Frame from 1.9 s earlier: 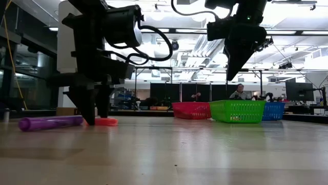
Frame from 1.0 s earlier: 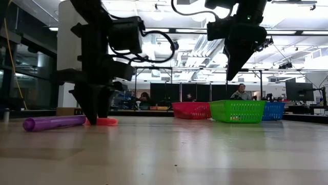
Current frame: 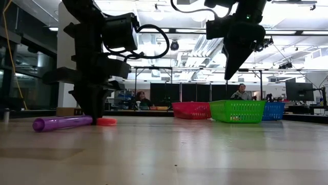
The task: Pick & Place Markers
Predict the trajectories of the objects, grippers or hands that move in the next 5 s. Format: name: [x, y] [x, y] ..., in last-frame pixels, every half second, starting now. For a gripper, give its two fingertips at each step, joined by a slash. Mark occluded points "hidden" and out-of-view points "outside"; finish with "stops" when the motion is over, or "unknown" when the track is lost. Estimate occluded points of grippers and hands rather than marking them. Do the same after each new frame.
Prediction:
orange marker: [99, 122] [102, 122] [105, 122] [140, 103] [171, 86] [175, 82] [179, 79] [185, 72] [190, 67] stops
robot's left gripper: [82, 135]/[81, 135] [86, 135]/[84, 135] [107, 126]/[105, 126] [143, 110]/[142, 111] [169, 88]/[169, 88] [173, 84]/[173, 85] [178, 80]/[177, 80] [184, 74]/[184, 74] [189, 68]/[189, 68] stops
robot's right gripper: [226, 80]/[226, 80] [222, 81]/[222, 81] [203, 95]/[203, 96] [198, 87]/[198, 87] [200, 83]/[199, 84] [198, 82]/[198, 83] [195, 74]/[195, 77] [192, 59]/[190, 64] [191, 57]/[190, 59] stops

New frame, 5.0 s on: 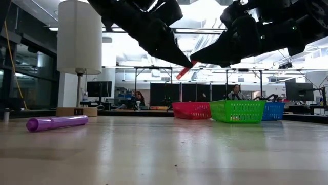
orange marker: [191, 66] [191, 77] [213, 84] [227, 89] hidden hidden hidden hidden hidden hidden hidden
robot's left gripper: [191, 66]/[191, 66] [170, 75]/[170, 77] [163, 81]/[163, 83] [164, 81]/[164, 83] [163, 81]/[164, 83] [161, 83]/[161, 84] [109, 102]/[112, 103] [71, 101]/[78, 102] [65, 103]/[74, 103] [52, 121]/[61, 123] [49, 136]/[53, 137]
robot's right gripper: [190, 56]/[189, 57] [189, 69]/[189, 69] [211, 76]/[212, 76] [223, 88]/[224, 88] [221, 97]/[223, 96] [220, 98]/[224, 97] [217, 90]/[221, 90] [215, 87]/[219, 88] [214, 88]/[218, 89] [214, 87]/[217, 88] [213, 83]/[217, 84]

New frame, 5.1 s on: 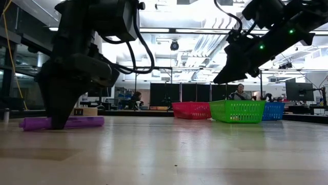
purple marker: [63, 123] [69, 122] [138, 97] [162, 74] [172, 67] [179, 63] [182, 61] [182, 61] [182, 61] [182, 61] [182, 64]
robot's left gripper: [51, 136]/[53, 137] [77, 129]/[77, 130] [132, 100]/[133, 101] [157, 78]/[158, 79] [172, 70]/[173, 70] [175, 68]/[176, 69] stops
robot's right gripper: [213, 82]/[216, 83] [207, 67]/[209, 69] [206, 62]/[207, 64] [206, 59]/[207, 60] [208, 42]/[206, 45] [209, 36]/[205, 41] [199, 44]/[195, 49] [192, 46]/[189, 51] [184, 52]/[183, 54] [184, 52]/[183, 54] [184, 55]/[183, 56]

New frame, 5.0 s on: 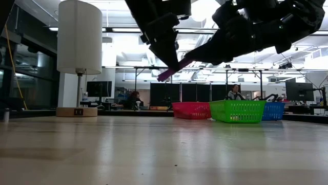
purple marker: [182, 64] [184, 71] [186, 78] [188, 81] [190, 84] [194, 85] [198, 86] hidden hidden hidden hidden
robot's left gripper: [173, 68]/[176, 70] [157, 73]/[159, 76] [134, 74]/[135, 80] [122, 65]/[121, 72] [107, 77]/[106, 84] [114, 86]/[114, 85] [119, 97]/[117, 96] [112, 94]/[108, 90] [107, 76]/[101, 69] [108, 74]/[101, 66] [106, 49]/[99, 41]
robot's right gripper: [184, 55]/[183, 56] [185, 64]/[185, 64] [187, 70]/[188, 70] [188, 73]/[188, 73] [190, 78]/[191, 77] [196, 74]/[198, 74] [197, 81]/[199, 81] [186, 96]/[188, 96] [184, 97]/[191, 97] [190, 80]/[196, 81] [219, 67]/[222, 72]

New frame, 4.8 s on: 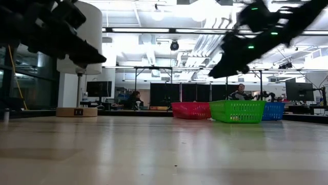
robot's left gripper: [107, 58]/[100, 51] [105, 42]/[98, 35] [90, 45]/[84, 37] [84, 45]/[77, 38] [79, 43]/[68, 37] stops
robot's right gripper: [206, 76]/[211, 78] [234, 50]/[235, 57] [241, 48]/[240, 56] [242, 54]/[241, 61] [248, 50]/[242, 59] [248, 54]/[243, 63] [246, 58]/[243, 66] stops

